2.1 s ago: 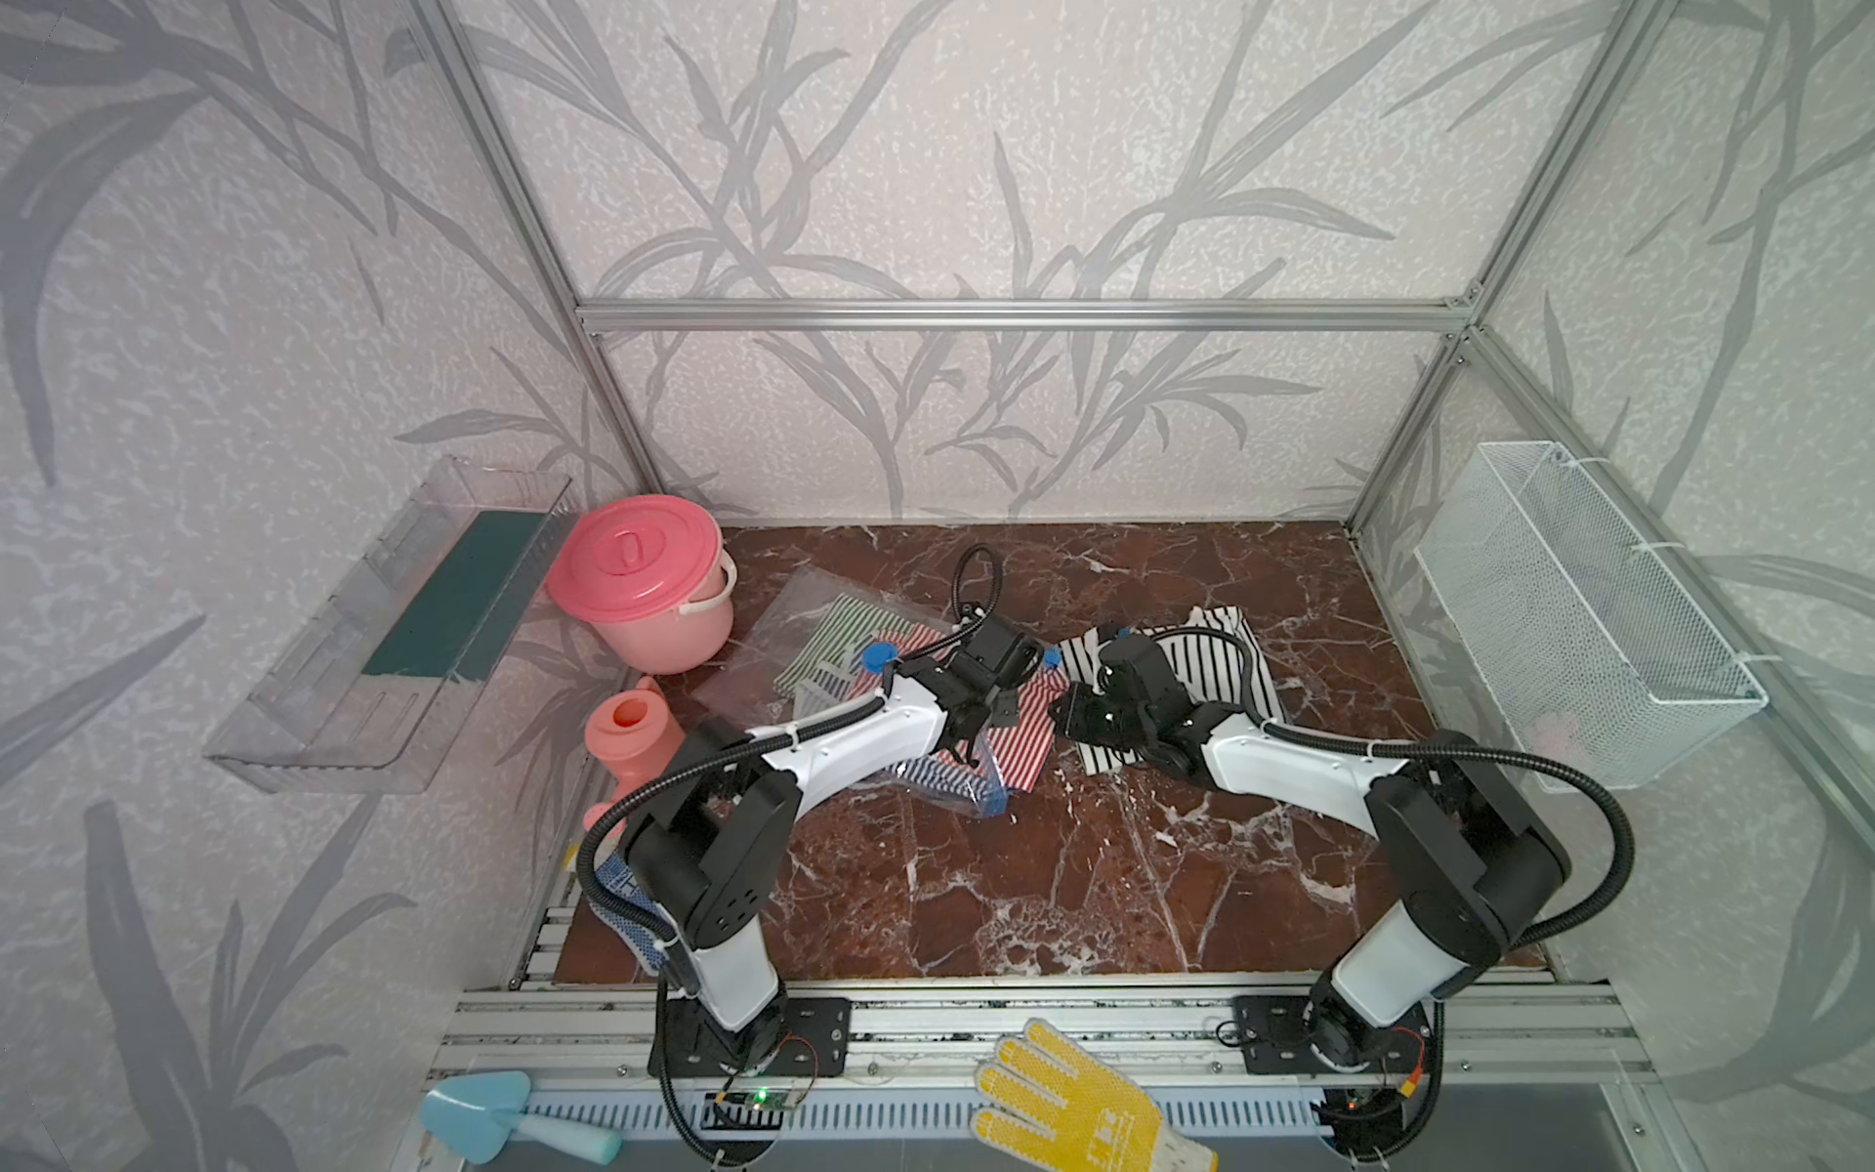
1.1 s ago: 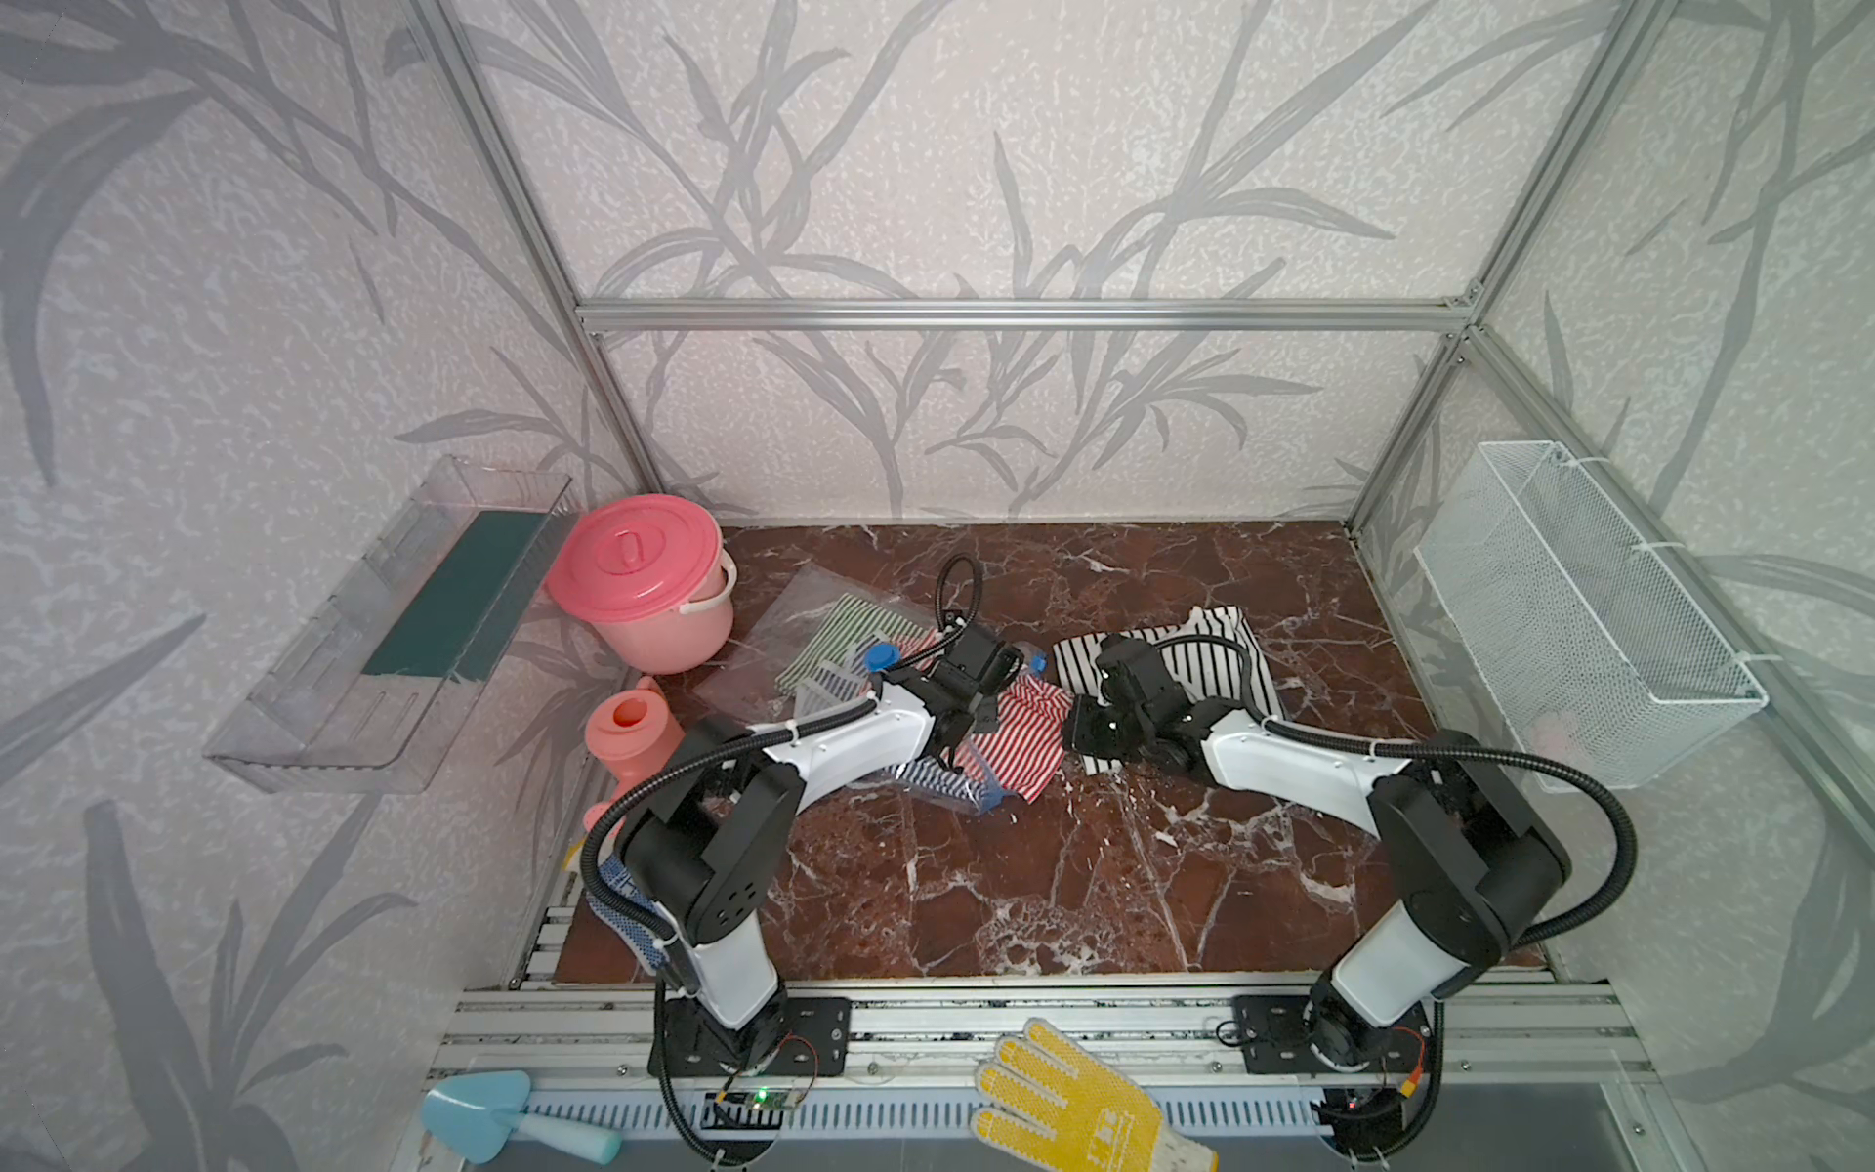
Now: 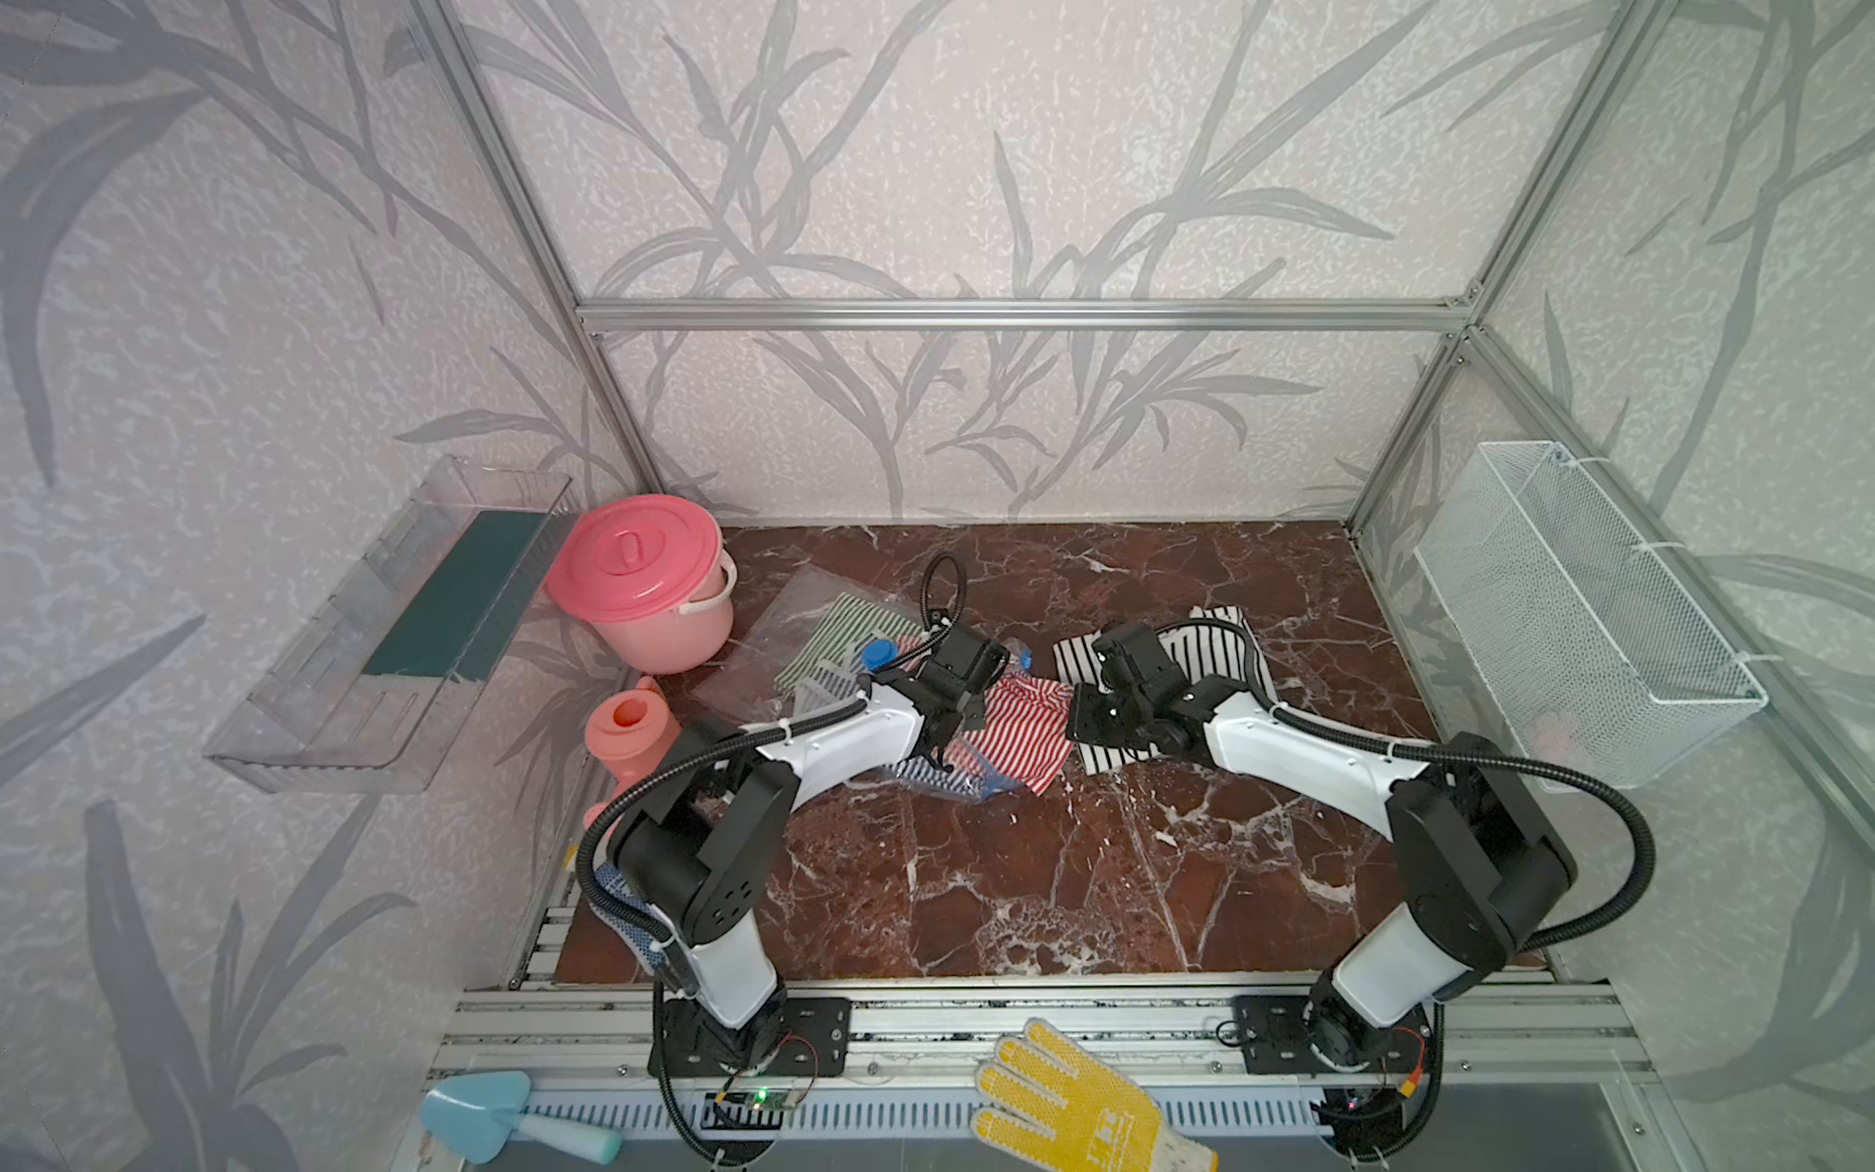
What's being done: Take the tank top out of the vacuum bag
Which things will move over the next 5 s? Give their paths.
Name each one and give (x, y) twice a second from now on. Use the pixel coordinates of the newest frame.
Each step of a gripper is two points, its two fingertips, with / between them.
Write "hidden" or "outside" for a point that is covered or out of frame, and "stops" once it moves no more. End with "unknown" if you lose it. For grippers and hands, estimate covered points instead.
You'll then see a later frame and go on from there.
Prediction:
red and white striped tank top: (999, 718) (1005, 718) (1011, 718) (1021, 718) (1036, 718) (1057, 717) (1076, 713) (1093, 708) (1107, 704) (1127, 698) (1142, 692)
robot's right gripper: (1072, 718)/(1074, 718) (1082, 713)/(1084, 714) (1089, 712)/(1091, 712) (1102, 699)/(1104, 700) (1122, 695)/(1124, 696) (1149, 681)/(1152, 681) (1164, 672)/(1167, 673) (1185, 661)/(1188, 662) (1198, 654)/(1200, 654) (1213, 635)/(1215, 635) (1223, 615)/(1225, 616)

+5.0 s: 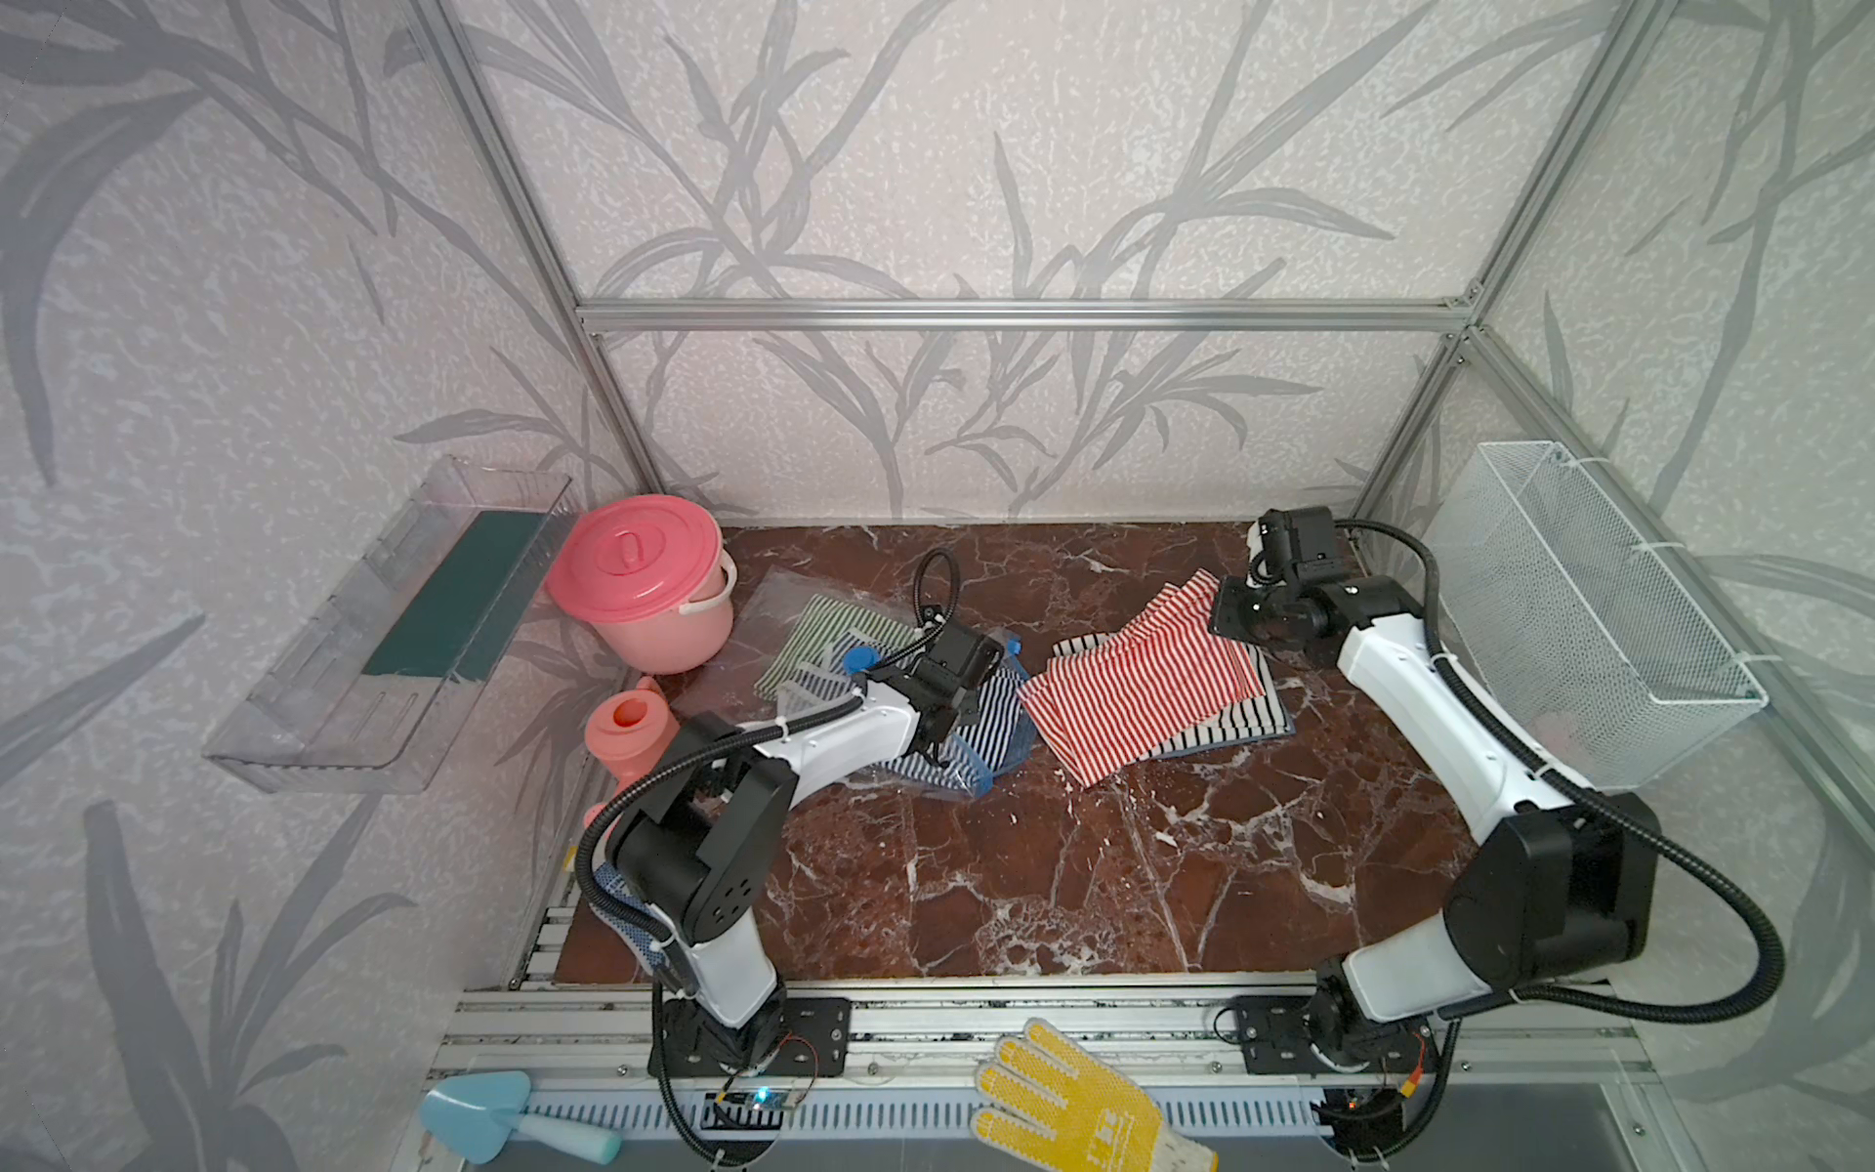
red and white striped tank top: (1143, 691) (1160, 686) (1174, 682) (1182, 680) (1183, 683) (1183, 687) (1183, 689) (1183, 689) (1181, 686) (1174, 675) (1166, 662)
robot's left gripper: (937, 692)/(939, 692) (936, 692)/(937, 692) (935, 692)/(937, 692) (934, 692)/(936, 692) (937, 693)/(938, 693) (967, 681)/(984, 681) (1018, 644)/(1056, 646) (1086, 647)/(1114, 653) (1108, 653)/(1122, 657) (1107, 641)/(1108, 641) (1085, 602)/(1086, 602)
robot's right gripper: (1223, 613)/(1226, 614) (1240, 611)/(1242, 611) (1258, 611)/(1261, 611) (1273, 608)/(1276, 609) (1280, 620)/(1282, 622) (1276, 643)/(1279, 644) (1257, 625)/(1301, 646) (1252, 645)/(1300, 666) (1255, 669)/(1303, 694) (1256, 681)/(1305, 706) (1255, 699)/(1305, 725)

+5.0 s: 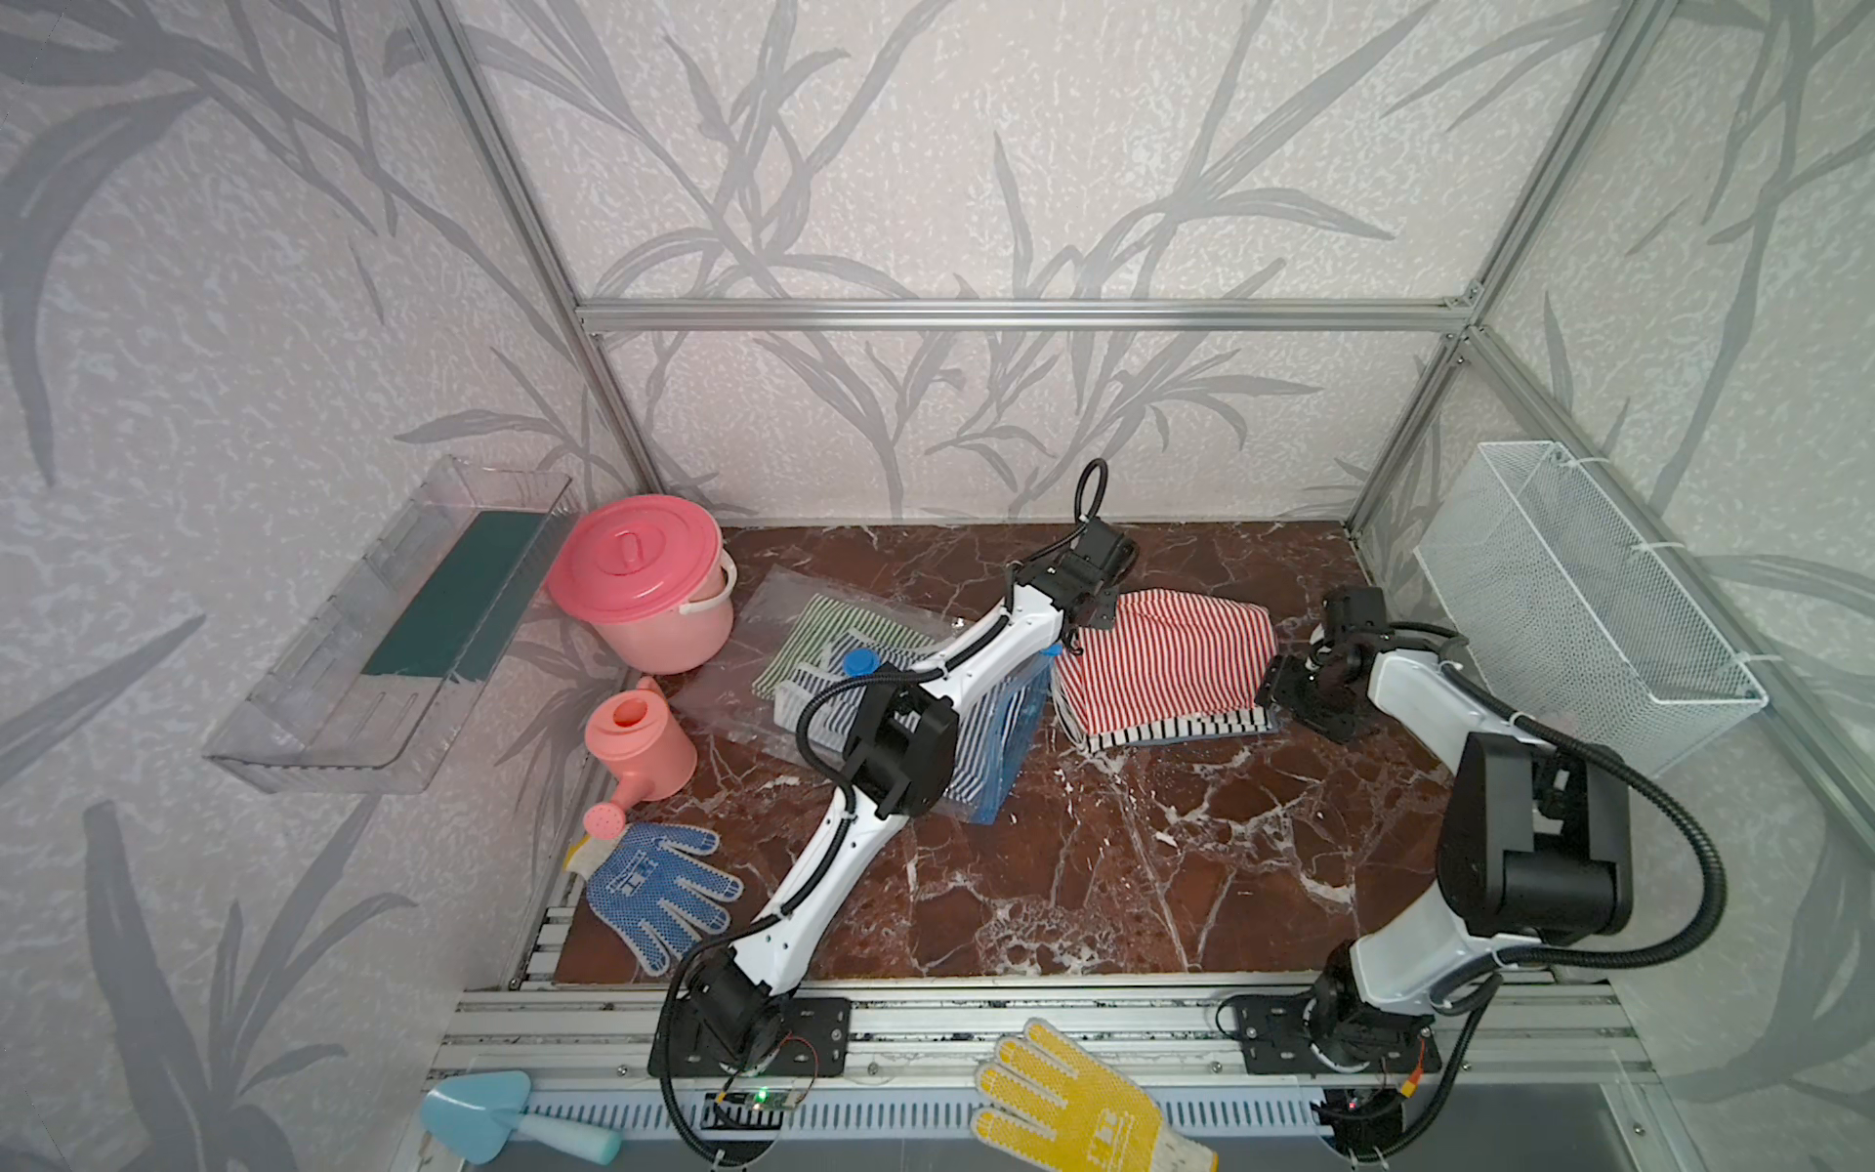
robot's left gripper: (1084, 602)/(1086, 602) (1038, 617)/(1087, 626) (993, 635)/(1048, 641) (969, 648)/(1024, 652) (966, 647)/(1021, 651) (932, 677)/(990, 683) (935, 712)/(990, 720) (958, 722)/(1014, 730) (976, 725)/(1008, 731) (989, 714)/(990, 714) (992, 691)/(993, 691)
robot's right gripper: (1256, 697)/(1305, 722) (1247, 689)/(1293, 714) (1260, 686)/(1270, 692) (1257, 680)/(1260, 681) (1248, 742)/(1250, 744) (1248, 692)/(1297, 715) (1173, 712)/(1212, 740) (1169, 700)/(1204, 728) (1167, 701)/(1202, 729) (1153, 706)/(1187, 733) (1065, 720)/(1101, 738)

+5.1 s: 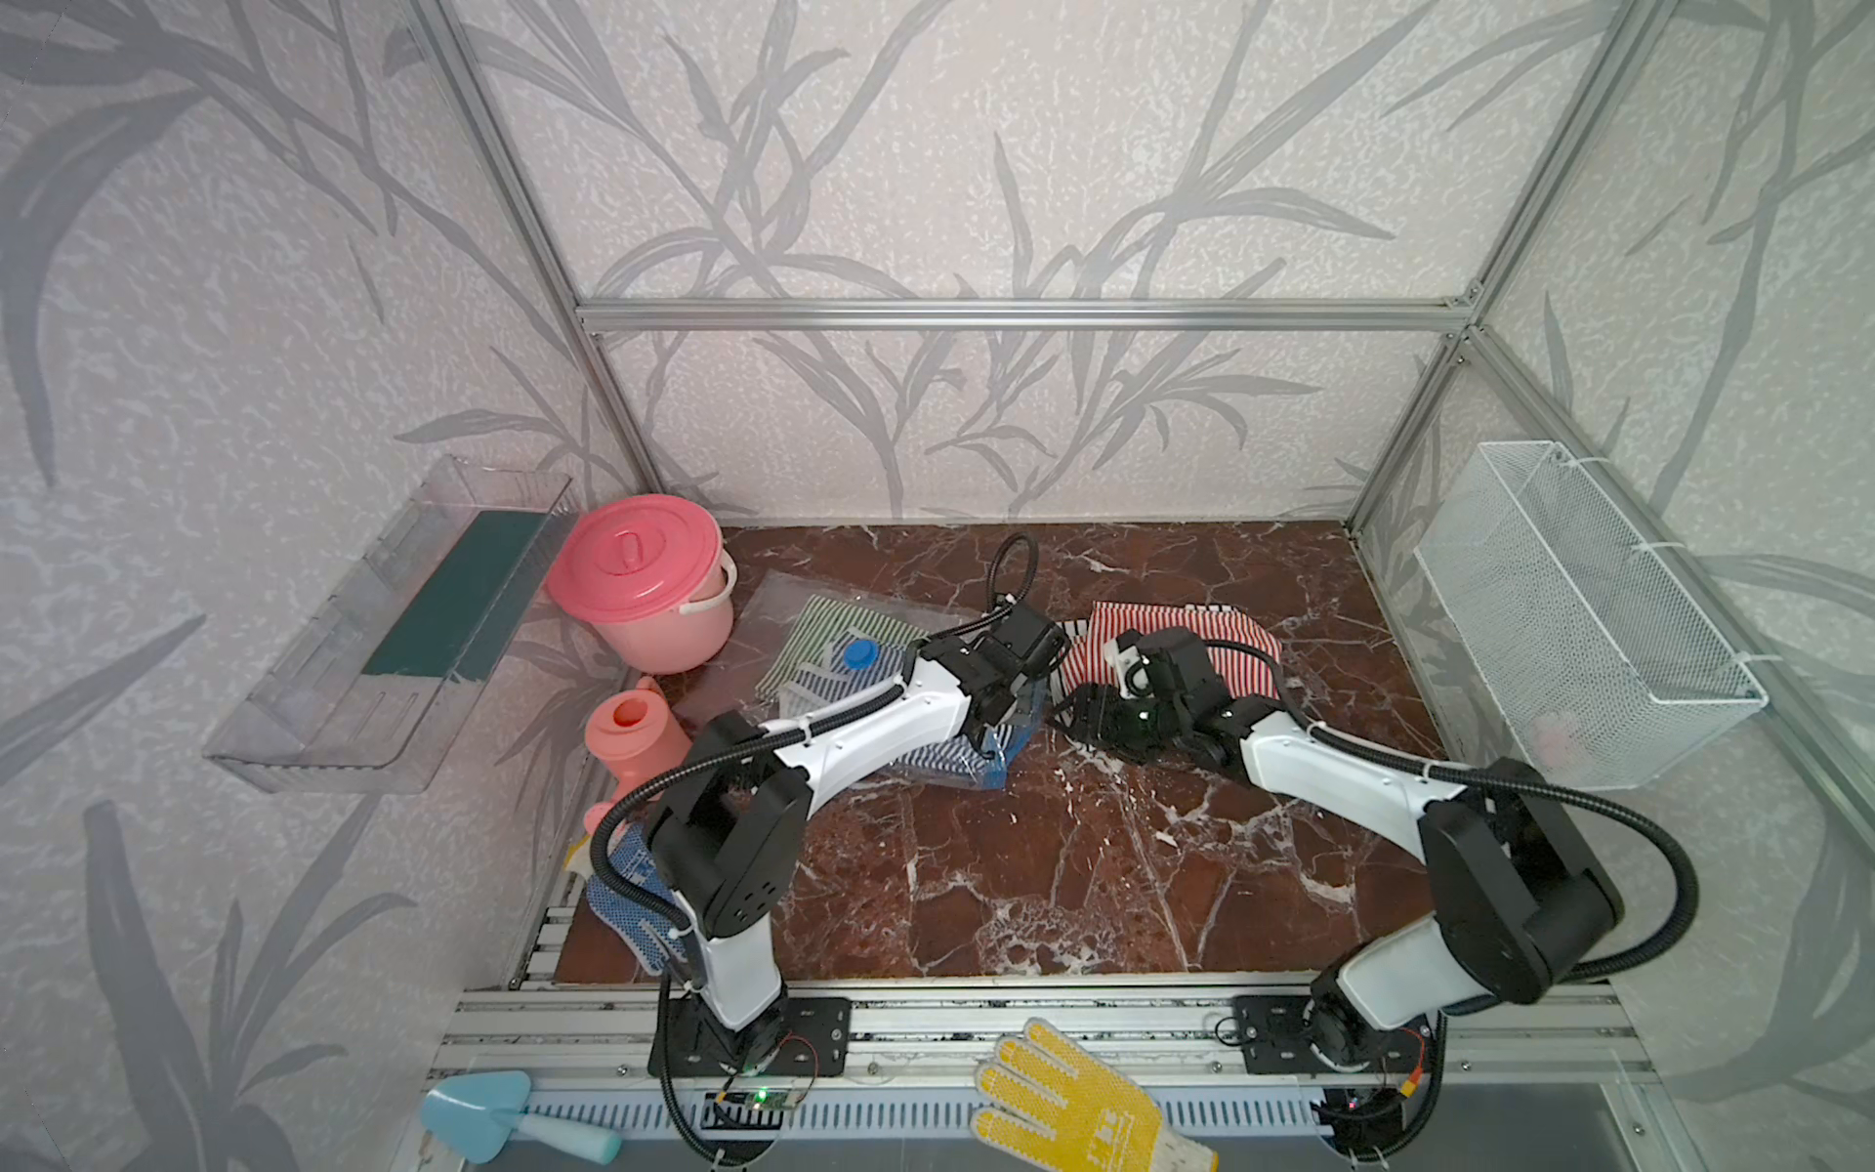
robot's left gripper: (991, 691)/(993, 691) (987, 681)/(989, 681) (982, 677)/(984, 677) (981, 679)/(982, 679) (975, 699)/(977, 699) (982, 709)/(983, 709) (985, 713)/(987, 713) (988, 717)/(989, 717) (988, 722)/(989, 722) (976, 721)/(978, 721) (961, 721)/(963, 721)
robot's right gripper: (1047, 718)/(1083, 735) (1010, 718)/(1038, 731) (984, 720)/(1010, 730) (994, 725)/(1024, 734) (983, 722)/(1011, 732) (984, 728)/(1004, 738) (986, 729)/(1002, 737) (984, 728)/(999, 736) (988, 727)/(989, 728) (996, 724)/(998, 724) (1014, 709)/(1016, 710)

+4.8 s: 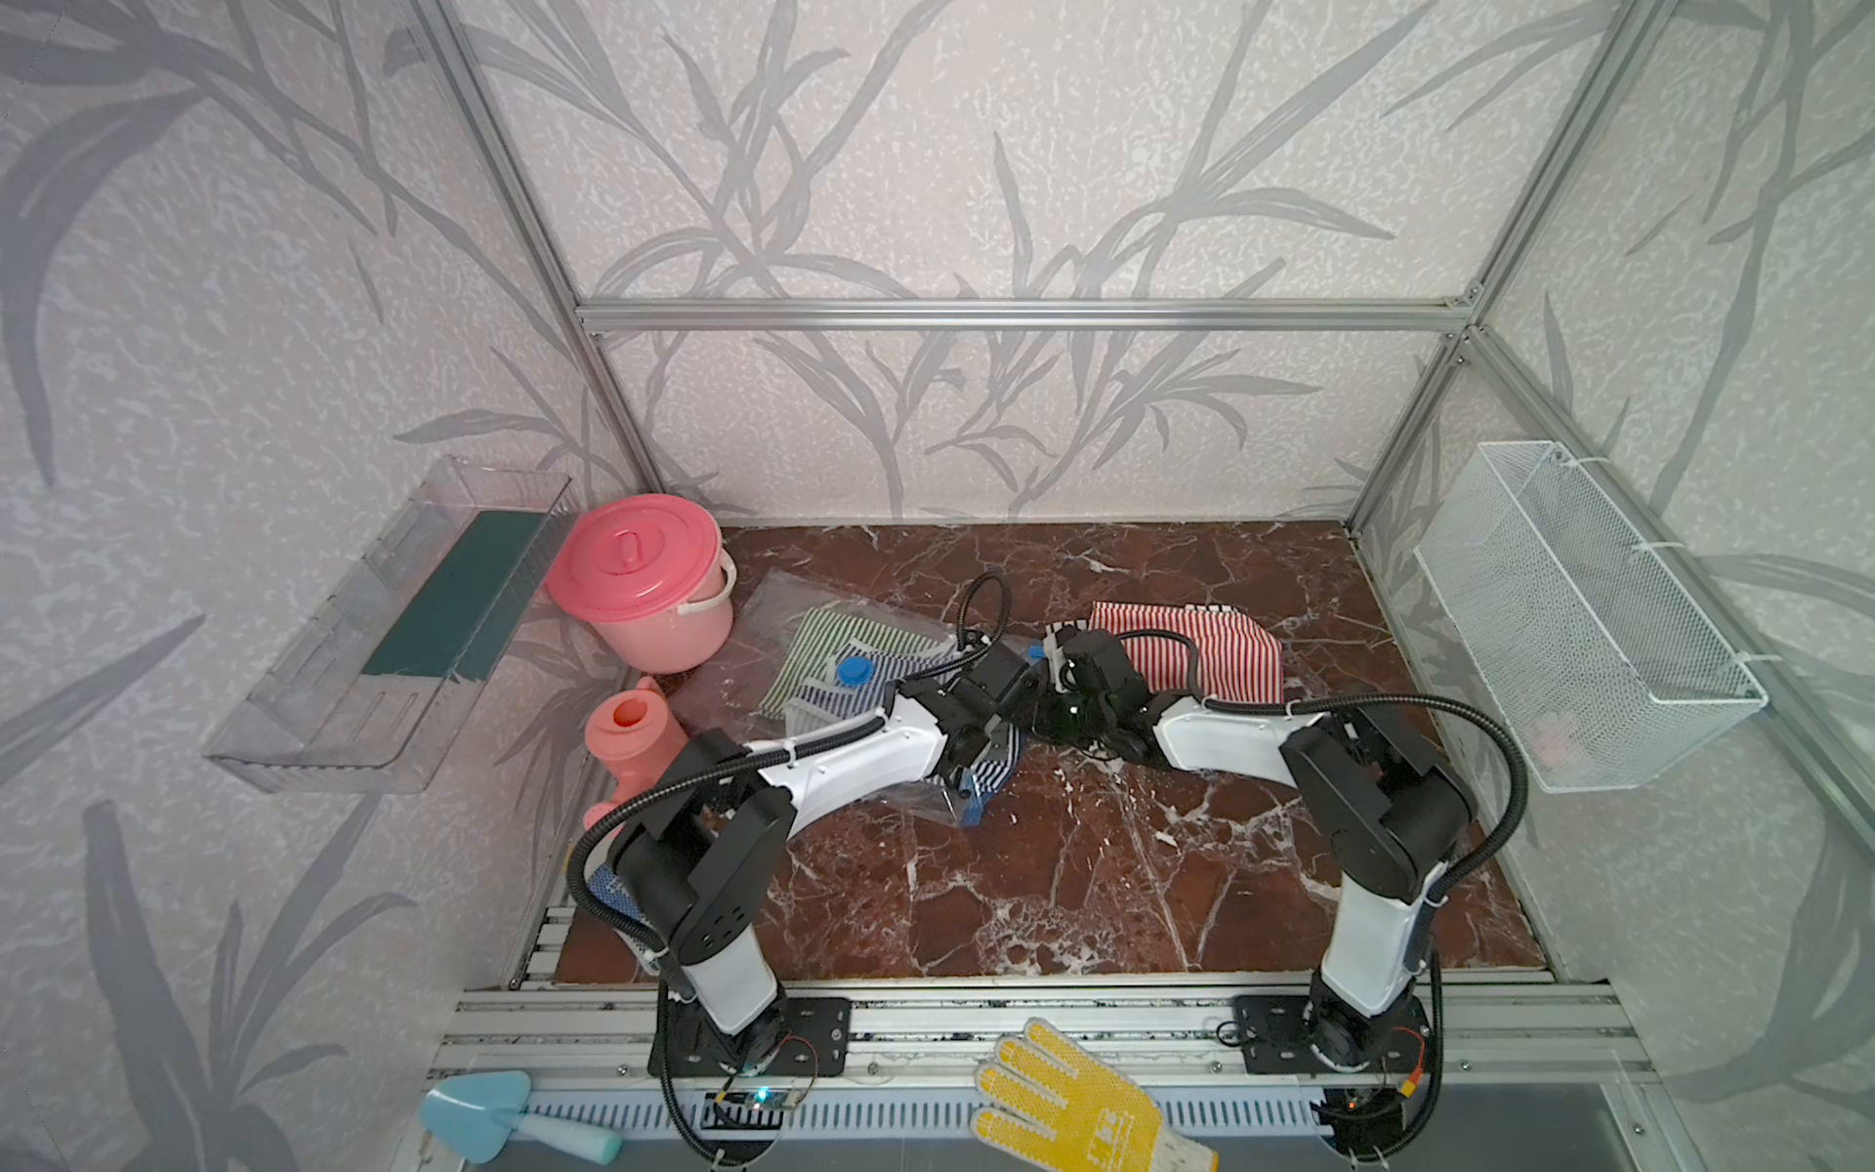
navy and white striped tank top: (923, 721) (940, 714) (960, 705) (977, 697) (994, 689) (1012, 682) (1030, 678) (1056, 673) (1080, 667) (1101, 662) (1114, 660)
green and white striped garment: (858, 671) (872, 673) (885, 672) (892, 668) (898, 665) (903, 662) (905, 662) (912, 659) stops
robot's left gripper: (966, 725)/(967, 725) (957, 716)/(959, 716) (956, 696)/(958, 696) (966, 679)/(967, 679) (952, 671)/(954, 671) (951, 671)/(952, 671) (950, 675)/(952, 675) (949, 679)/(950, 678) (942, 679)/(949, 678) (912, 675)/(965, 669) (902, 676)/(965, 670)
robot's right gripper: (1009, 715)/(1011, 715) (1020, 702)/(1023, 702) (1035, 673)/(1037, 673) (1048, 660)/(1050, 660) (1053, 655)/(1055, 656) (1080, 635)/(1082, 635) (1101, 627)/(1103, 627) (1120, 618)/(1122, 618) (1144, 615)/(1146, 615) (1164, 606)/(1167, 607) (1176, 603)/(1178, 604)

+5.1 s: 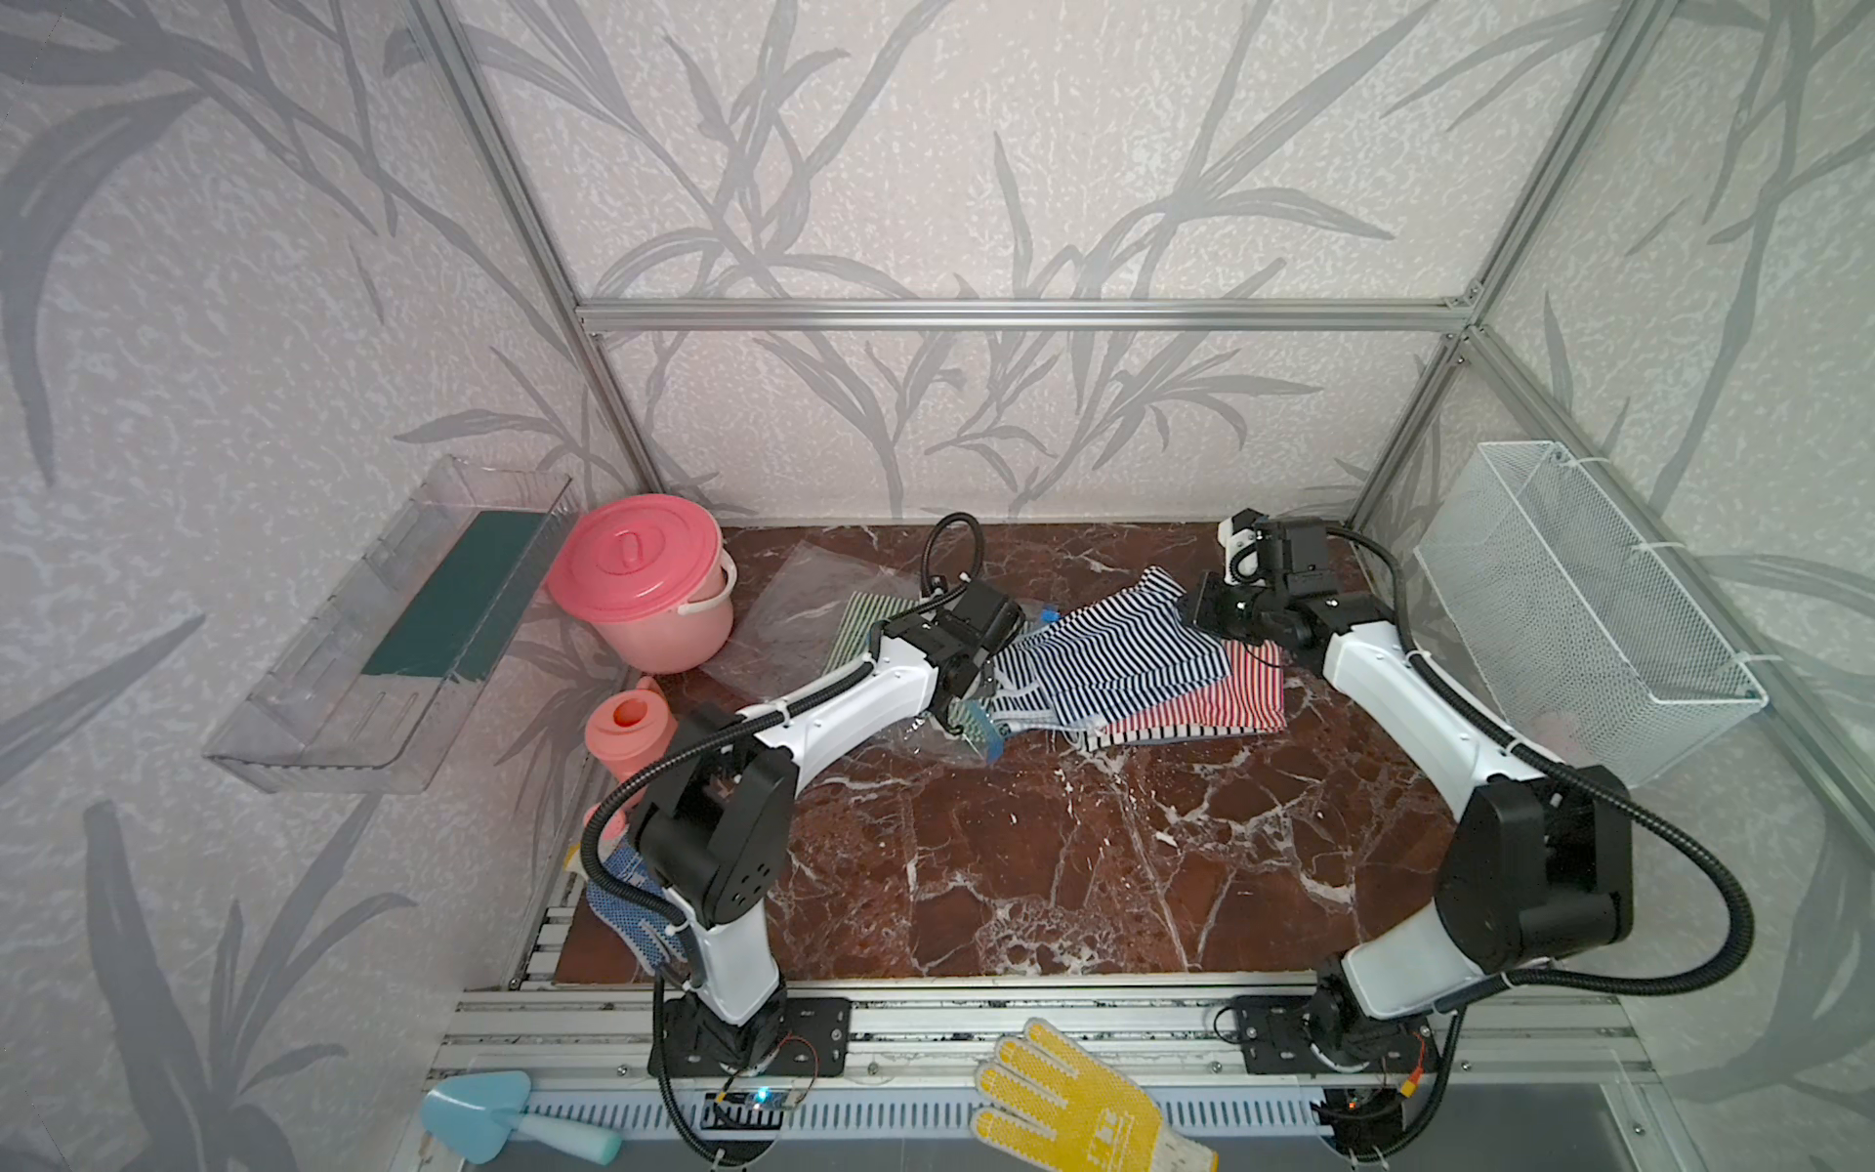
navy and white striped tank top: (1116, 659) (1135, 657) (1154, 659) (1169, 662) stops
robot's left gripper: (901, 676)/(964, 670) (901, 674)/(965, 667) (898, 674)/(962, 669) (899, 672)/(963, 666) (903, 665)/(967, 660) (924, 667)/(989, 665) (954, 676)/(1020, 679) stops
robot's right gripper: (1178, 603)/(1180, 603) (1205, 597)/(1207, 598) (1236, 600)/(1238, 602) (1261, 613)/(1263, 614) (1274, 643)/(1276, 645) (1271, 658)/(1311, 689) (1264, 706)/(1293, 730) (1264, 701)/(1282, 716) (1264, 690)/(1273, 696) (1271, 690)/(1273, 692) (1275, 704)/(1277, 706)

